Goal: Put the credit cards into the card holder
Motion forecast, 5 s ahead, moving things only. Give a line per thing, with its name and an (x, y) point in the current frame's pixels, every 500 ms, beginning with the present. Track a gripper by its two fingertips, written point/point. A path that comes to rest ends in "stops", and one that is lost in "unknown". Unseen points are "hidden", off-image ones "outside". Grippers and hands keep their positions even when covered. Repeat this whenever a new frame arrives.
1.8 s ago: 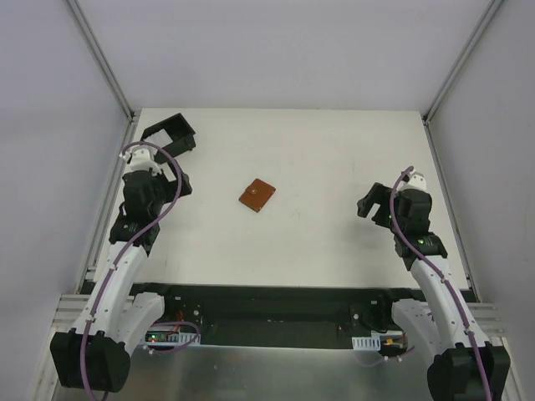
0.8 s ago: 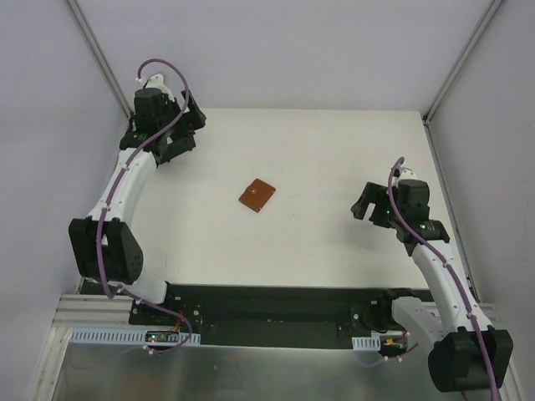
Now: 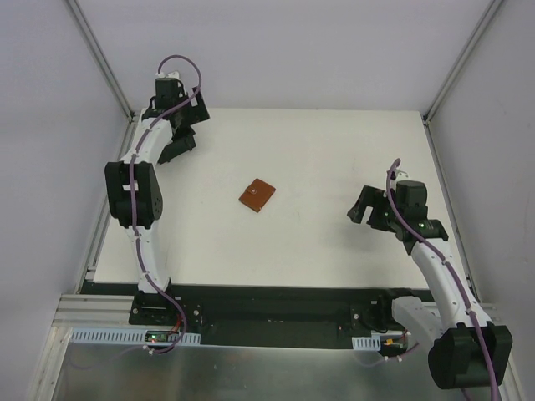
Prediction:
black tray with white cards: (168, 138) (168, 138) (169, 139) (175, 144) (187, 151) (205, 159) (221, 165) (233, 166) (239, 165) stops
robot's left gripper: (183, 122)/(207, 115) (177, 128)/(200, 121) (181, 137)/(203, 130) (190, 141)/(211, 134) (206, 154)/(226, 146) (226, 164)/(247, 156) (246, 166)/(267, 159) (259, 163)/(279, 154) (264, 156)/(283, 146) (241, 150)/(264, 143) (208, 189)/(233, 182)
robot's right gripper: (349, 212)/(373, 219) (347, 215)/(372, 221) (346, 215)/(371, 222) (345, 217)/(369, 224) (343, 221)/(366, 228) (341, 223)/(364, 231) (340, 225)/(362, 233) (335, 225)/(355, 234) (316, 226)/(334, 233) (288, 200)/(301, 207) (272, 188)/(284, 189)

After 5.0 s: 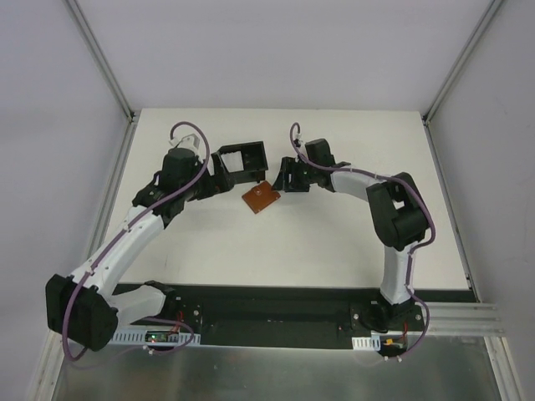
brown leather card holder: (261, 196) (258, 198) (258, 200) (258, 202) (254, 204) (248, 207) (246, 210) (245, 215) (246, 231) (247, 242) (247, 242)
robot's left gripper: (208, 186)/(234, 180) (204, 220)/(228, 213) (208, 224)/(231, 216) (210, 226)/(233, 218) (214, 227)/(236, 219) (218, 228)/(240, 219) (224, 209)/(246, 203) (235, 205)/(253, 202) (238, 228)/(252, 226) (223, 223)/(243, 220) (216, 218)/(239, 214)
robot's right gripper: (272, 188)/(284, 189) (269, 193)/(276, 193) (263, 234)/(263, 234) (273, 190)/(279, 191) (267, 193)/(275, 193) (254, 219)/(258, 218) (257, 220)/(264, 220) (253, 209)/(259, 210) (256, 244)/(262, 244) (266, 216)/(280, 215) (253, 154)/(273, 153)

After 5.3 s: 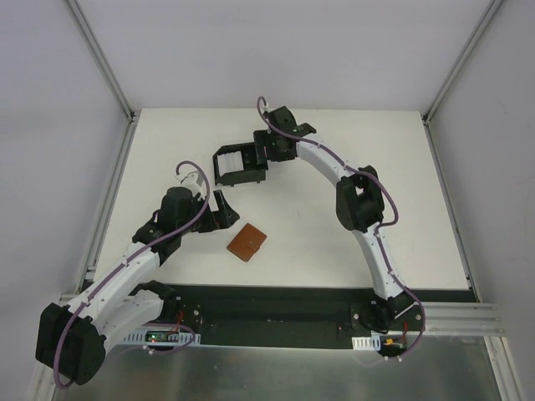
black tray with white cards: (240, 164) (249, 168) (267, 179) (273, 183) (279, 188) stops
brown leather card holder: (247, 242) (247, 242) (247, 242) (247, 242) (247, 242) (247, 242) (247, 242) (250, 245) (253, 249) stops
robot's left gripper: (214, 218)/(237, 215) (214, 220)/(237, 216) (214, 221)/(237, 217) (215, 222)/(238, 219) (216, 225)/(240, 222) (218, 231)/(241, 229) (225, 236)/(245, 235) (240, 235)/(254, 233) (244, 242)/(250, 240) stops
robot's right gripper: (259, 162)/(278, 160) (270, 172)/(280, 170) (290, 179)/(294, 178) (300, 184)/(303, 183) (304, 189)/(309, 188) (301, 178)/(316, 175) (285, 220)/(294, 220) (265, 241)/(271, 243) (259, 248)/(265, 251) stops

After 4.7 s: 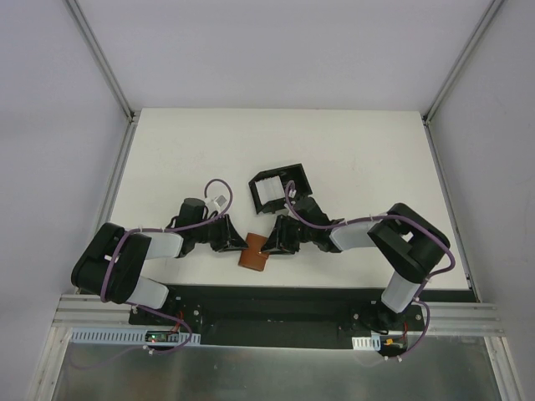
robot's right gripper: (261, 250)/(267, 252) (261, 250)/(267, 252) (261, 250)/(267, 252) (264, 245)/(271, 244) (259, 247)/(264, 246) (262, 254)/(267, 253) (262, 245)/(268, 244) (260, 256)/(265, 255) (258, 258)/(259, 258) (262, 266)/(262, 266) (272, 278)/(275, 275)

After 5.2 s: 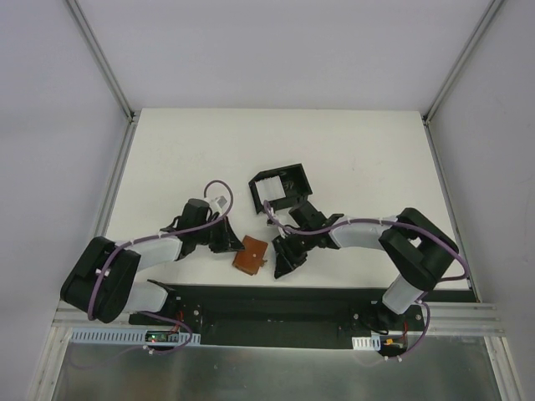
brown leather card holder: (250, 255) (252, 254) (252, 252) (252, 251) (251, 251) (252, 250) (251, 247) (250, 243) stops
robot's left gripper: (243, 246)/(243, 246) (242, 246)/(242, 246) (242, 245)/(242, 245) (244, 244)/(244, 244) (242, 244)/(242, 244) (236, 246)/(246, 243) (235, 240)/(255, 237) (243, 242)/(258, 241) (244, 238)/(255, 237) (249, 232)/(255, 232) (249, 234)/(256, 236)
robot's right gripper: (275, 276)/(279, 273) (263, 258)/(277, 258) (258, 249)/(275, 249) (256, 250)/(272, 249) (266, 253)/(270, 253) (270, 254)/(270, 254) (267, 245)/(267, 245) (263, 242)/(263, 242) stops

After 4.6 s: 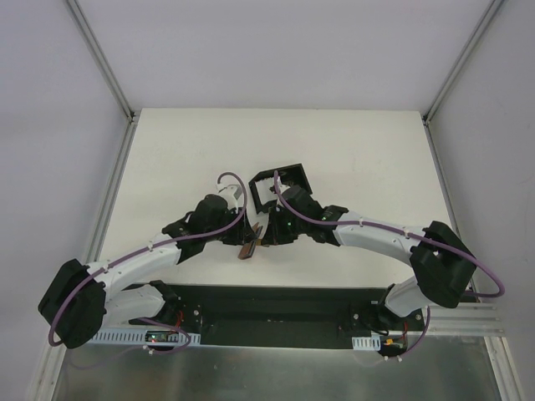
brown leather card holder: (251, 241) (251, 241) (251, 240) (251, 239) (252, 239) (252, 238) (252, 241) (256, 245) (263, 246) stops
robot's left gripper: (249, 234)/(255, 235) (250, 236)/(256, 238) (249, 235)/(252, 236) (248, 232)/(248, 232) (245, 233)/(248, 233) (246, 232)/(246, 232) (241, 238)/(241, 238) (240, 239)/(240, 239) (244, 242)/(244, 242) (247, 242)/(247, 242) (249, 242)/(249, 242)
robot's right gripper: (263, 242)/(263, 242) (262, 242)/(262, 242) (262, 242)/(262, 242) (263, 242)/(263, 242) (263, 243)/(263, 243) (265, 243)/(265, 243) (260, 233)/(260, 233) (289, 248)/(289, 248) (295, 244)/(295, 244) (295, 242)/(301, 241) (270, 225)/(283, 223)

